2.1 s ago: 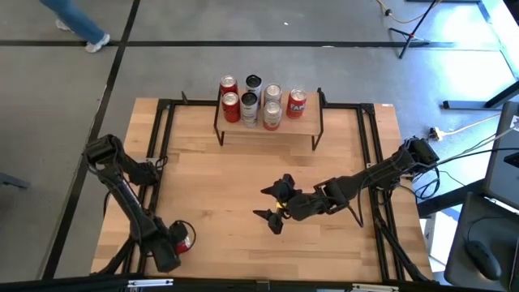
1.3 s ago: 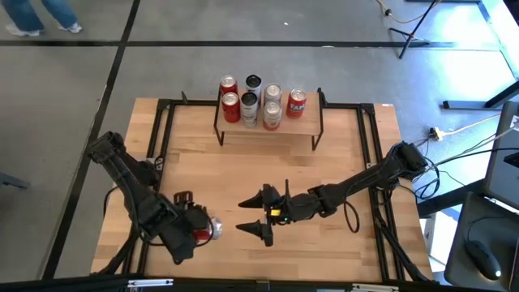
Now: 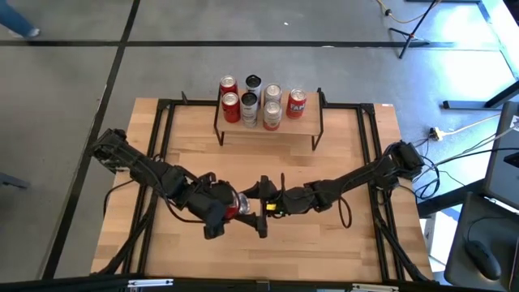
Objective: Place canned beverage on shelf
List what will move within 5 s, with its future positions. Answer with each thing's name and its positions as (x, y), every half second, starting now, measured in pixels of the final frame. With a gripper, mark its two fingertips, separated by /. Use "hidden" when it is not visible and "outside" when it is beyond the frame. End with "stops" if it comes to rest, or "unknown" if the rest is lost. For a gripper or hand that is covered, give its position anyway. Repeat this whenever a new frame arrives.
red soda can: (230, 206) (232, 207) (251, 192) (286, 169) (301, 185) (289, 184) (281, 183) (270, 178) (268, 174) (266, 178) (264, 181)
robot's left gripper: (225, 202)/(228, 218) (226, 199)/(229, 220) (207, 189)/(208, 215) (224, 179)/(222, 209) (264, 154)/(271, 186) (280, 160)/(286, 189) (278, 164)/(285, 193) (279, 169)/(285, 194) (278, 165)/(284, 186) (265, 144)/(276, 167) (267, 156)/(274, 179)
robot's right gripper: (233, 215)/(236, 196) (232, 212)/(234, 197) (253, 200)/(255, 185) (293, 174)/(289, 158) (317, 186)/(303, 174) (304, 178)/(289, 171) (292, 174)/(277, 172) (282, 168)/(268, 170) (283, 167)/(267, 170) (308, 165)/(287, 163) (312, 183)/(306, 169)

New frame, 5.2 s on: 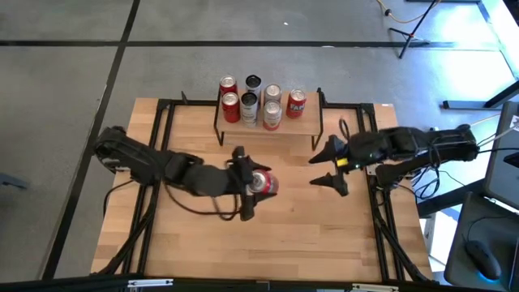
red soda can: (264, 182) (281, 191) (296, 196) (295, 199) (295, 201) (293, 201) (292, 201) (293, 202) (294, 202) (295, 182) (297, 147)
robot's left gripper: (271, 170)/(275, 190) (285, 180)/(287, 198) (301, 191)/(302, 206) (301, 195)/(301, 210) (301, 195)/(301, 213) (299, 189)/(299, 209) (275, 184)/(276, 203) (278, 182)/(280, 200) (284, 185)/(285, 204) (266, 175)/(268, 195) (240, 170)/(242, 192)
robot's right gripper: (310, 182)/(310, 164) (306, 201)/(308, 183) (309, 218)/(311, 201) (309, 218)/(310, 201) (309, 219)/(311, 202) (309, 219)/(310, 202) (300, 216)/(304, 199) (290, 213)/(296, 197) (286, 210)/(293, 194) (289, 204)/(294, 192) (286, 159)/(296, 148)

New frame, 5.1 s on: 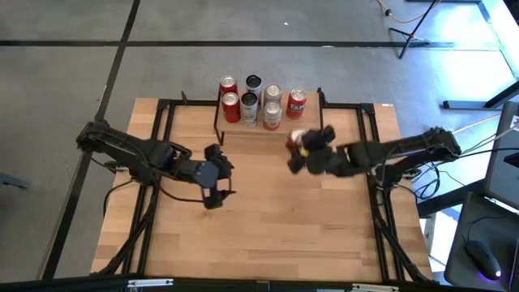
red soda can: (297, 140) (296, 132) (296, 124) (295, 115) stops
robot's left gripper: (235, 169)/(237, 191) (229, 166)/(230, 189) (230, 167)/(230, 189) (230, 166)/(230, 189) (230, 167)/(230, 189) (230, 168)/(230, 191) (216, 169)/(216, 176) (206, 166)/(206, 167) (202, 174)/(201, 175) (198, 174)/(198, 175) (197, 178)/(197, 179)
robot's right gripper: (287, 145)/(298, 135) (290, 122)/(303, 117) (287, 118)/(300, 114) (285, 116)/(302, 112) (286, 115)/(304, 108) (287, 111)/(303, 100) (282, 157)/(283, 155) (296, 157)/(296, 155) (302, 175)/(301, 173) (322, 170)/(321, 168) (328, 171)/(327, 169)

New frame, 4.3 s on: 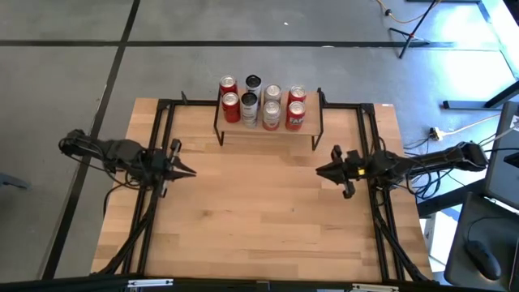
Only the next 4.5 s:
robot's right gripper: (315, 172)/(315, 171) (326, 169)/(325, 167) (327, 170)/(327, 168) (327, 176)/(326, 175) stops

